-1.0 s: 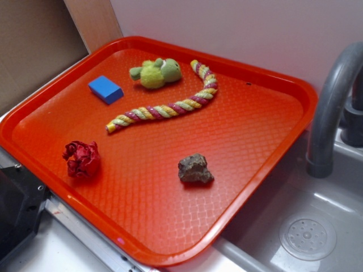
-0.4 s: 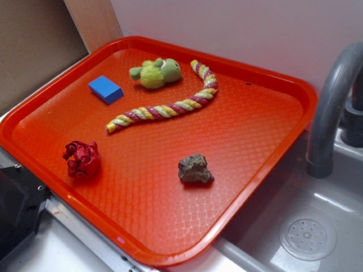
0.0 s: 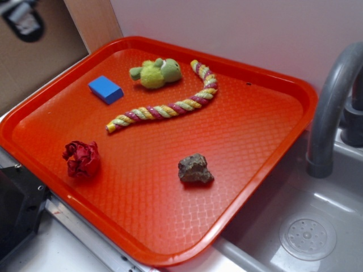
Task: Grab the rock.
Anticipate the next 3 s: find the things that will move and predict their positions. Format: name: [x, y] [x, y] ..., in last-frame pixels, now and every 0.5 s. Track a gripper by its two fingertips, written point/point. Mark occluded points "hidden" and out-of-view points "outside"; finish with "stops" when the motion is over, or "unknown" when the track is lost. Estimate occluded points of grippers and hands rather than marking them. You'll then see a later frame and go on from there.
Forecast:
robot's right gripper: [35, 10]/[50, 27] [141, 65]/[146, 90] [183, 112]/[182, 144] [195, 142]/[193, 177] [203, 157]/[203, 196] [205, 164]/[208, 194] [156, 102]/[166, 129]

